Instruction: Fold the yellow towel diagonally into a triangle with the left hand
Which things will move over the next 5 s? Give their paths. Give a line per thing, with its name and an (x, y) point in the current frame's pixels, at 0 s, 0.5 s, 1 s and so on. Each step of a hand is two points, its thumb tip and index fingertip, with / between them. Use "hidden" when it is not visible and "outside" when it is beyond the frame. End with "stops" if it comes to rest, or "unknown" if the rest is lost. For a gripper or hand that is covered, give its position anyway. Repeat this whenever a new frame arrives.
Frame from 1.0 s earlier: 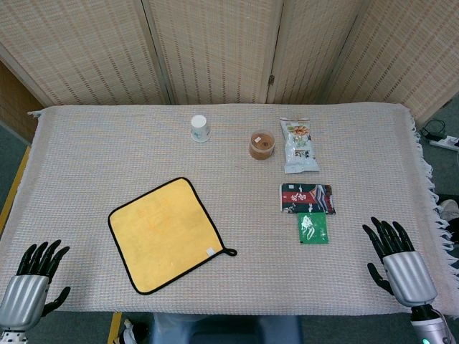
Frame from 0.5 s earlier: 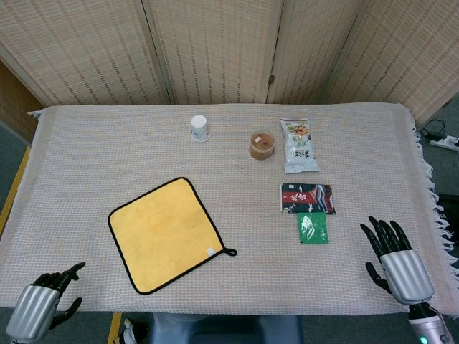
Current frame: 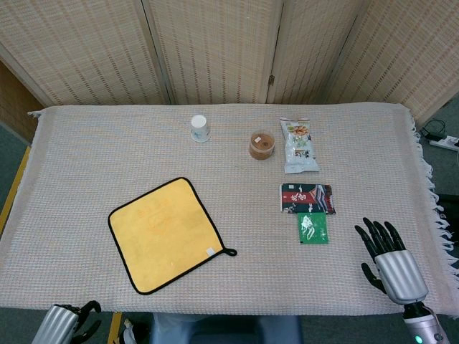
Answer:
yellow towel with dark backing: (166, 235) (166, 235) (166, 235) (166, 235) (166, 234) (166, 232) (167, 227) (168, 224) (170, 220) (171, 216) (173, 214)
left hand: (100, 321)/(99, 310) (122, 306)/(122, 296) (138, 301)/(139, 291) (144, 295)/(144, 286) (143, 286)/(145, 280) (140, 278)/(142, 274) (149, 262)/(151, 258) (157, 234)/(159, 230) (164, 213)/(166, 209) (171, 196)/(174, 193) (177, 189)/(180, 186)
right hand: (364, 264)/(356, 226) (364, 264)/(356, 226) (366, 264)/(358, 226) (368, 263)/(361, 225) (369, 263)/(362, 224) (368, 263)/(361, 225) (367, 264)/(361, 225) (377, 262)/(374, 221) (384, 257)/(384, 216) (391, 254)/(393, 213) (395, 251)/(398, 209)

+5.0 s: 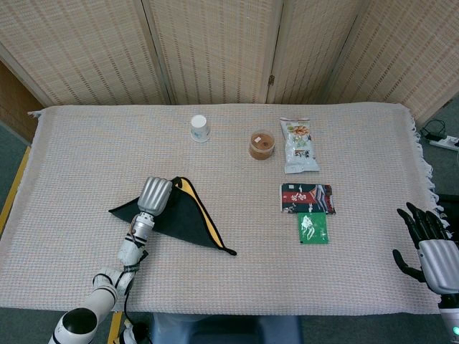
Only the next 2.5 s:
left hand: (177, 189)/(180, 186) (179, 188)/(182, 183) (180, 185)/(184, 179) (175, 185)/(181, 169) (154, 211)/(160, 188) (134, 244)/(139, 214)
right hand: (395, 251)/(398, 209) (397, 249)/(401, 209) (399, 250)/(402, 209) (392, 252)/(395, 211) (376, 257)/(374, 217) (363, 260)/(356, 221)

